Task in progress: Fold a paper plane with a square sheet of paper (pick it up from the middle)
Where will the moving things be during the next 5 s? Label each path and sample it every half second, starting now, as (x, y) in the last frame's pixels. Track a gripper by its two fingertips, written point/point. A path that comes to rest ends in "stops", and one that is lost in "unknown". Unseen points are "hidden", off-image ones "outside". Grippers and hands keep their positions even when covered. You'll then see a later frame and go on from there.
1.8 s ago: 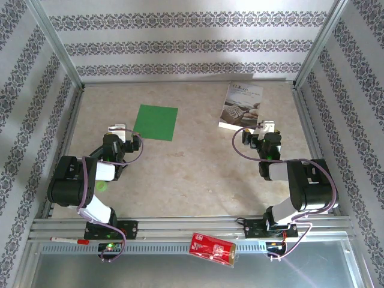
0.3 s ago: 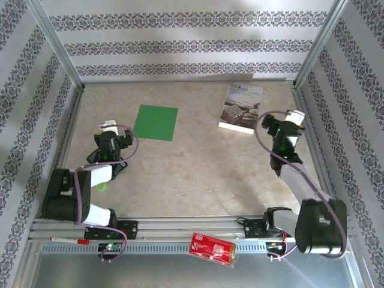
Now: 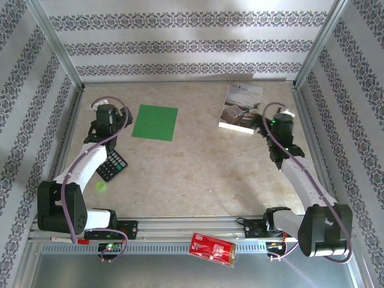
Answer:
green sheet of paper: (155, 122) (155, 122) (155, 124) (161, 141) (167, 158) (167, 158) (167, 157) (167, 157) (168, 158) stops
robot's left gripper: (104, 121)/(124, 112) (142, 120)/(162, 121) (151, 123)/(168, 125) (159, 150)/(176, 154) (162, 153)/(181, 159) (160, 149)/(179, 155) (160, 151)/(179, 157) (162, 152)/(178, 157) (160, 153)/(178, 158) (161, 154)/(181, 159) (161, 158)/(180, 162)
robot's right gripper: (258, 117)/(276, 127) (204, 133)/(224, 131) (206, 137)/(225, 135) (210, 139)/(230, 138) (222, 138)/(242, 139) (221, 141)/(241, 142) (221, 142)/(240, 143) stops

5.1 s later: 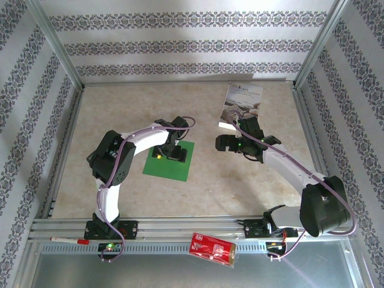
green sheet of paper: (169, 160) (172, 160) (178, 158) (191, 155) (188, 162) (187, 166) stops
robot's left gripper: (161, 158)/(180, 162) (163, 158)/(179, 161) (176, 158)/(181, 158) (188, 161)/(191, 160) (183, 167)/(186, 165) (180, 168)/(185, 166) (179, 168)/(188, 165) (175, 166)/(185, 165) stops
robot's right gripper: (219, 143)/(238, 144) (219, 143)/(238, 145) (219, 144)/(238, 146) (214, 144)/(230, 146) (198, 157)/(207, 158) (191, 154)/(196, 156) (190, 155)/(194, 156) (186, 152)/(189, 153) (193, 145)/(196, 146) (199, 149)/(204, 151) (200, 150)/(204, 151)

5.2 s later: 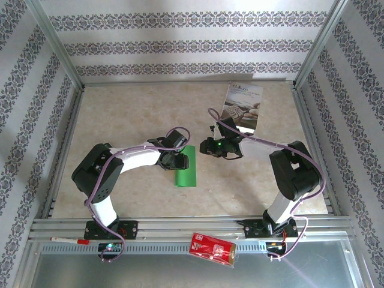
robot's right gripper: (201, 150)/(205, 152) (202, 151)/(206, 152) (203, 152)/(207, 153) (203, 152)/(206, 153) (203, 152)/(206, 153) (203, 152)/(206, 153) (203, 154)/(206, 155) (198, 159)/(198, 159) (192, 163)/(192, 163) stops

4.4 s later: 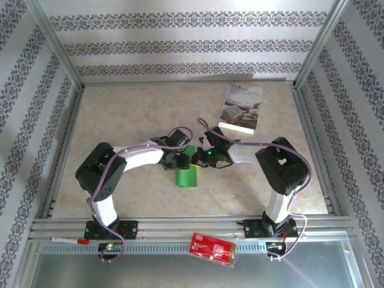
robot's left gripper: (175, 168)/(186, 168) (175, 168)/(186, 168) (175, 168)/(186, 168) (175, 167)/(188, 166) (175, 162)/(185, 160) (184, 158)/(188, 157) (177, 160)/(181, 159) (180, 154)/(185, 153) (179, 152)/(184, 150) (178, 148)/(184, 146) (183, 164)/(188, 162)

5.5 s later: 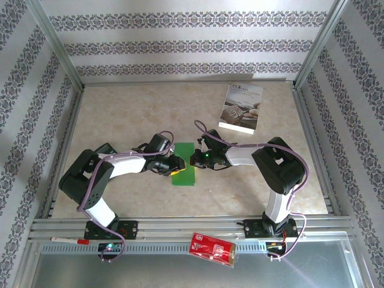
robot's left gripper: (179, 171)/(185, 168) (178, 179)/(183, 177) (173, 180)/(177, 179) (177, 179)/(182, 177) (171, 181)/(175, 179) (179, 169)/(183, 167) (174, 164)/(178, 162) (178, 155)/(181, 152) (185, 147)/(190, 144) (178, 145)/(183, 142) (182, 147)/(187, 145)

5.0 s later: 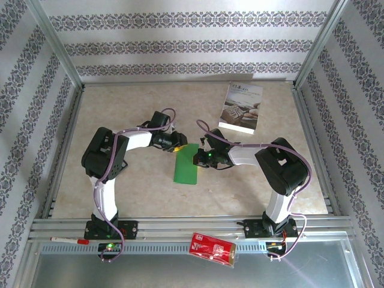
robot's left gripper: (182, 147)/(187, 145) (183, 161)/(188, 159) (178, 169)/(180, 167) (178, 170)/(179, 169) (180, 171)/(180, 171) stops
robot's right gripper: (195, 164)/(195, 164) (196, 164)/(196, 164) (196, 164)/(196, 164) (197, 164)/(197, 164) (200, 166)/(200, 166) (188, 159)/(190, 160) (181, 162)/(182, 162) (181, 161)/(182, 162) (183, 154)/(184, 154) (186, 147)/(186, 148) (187, 144)/(188, 144)

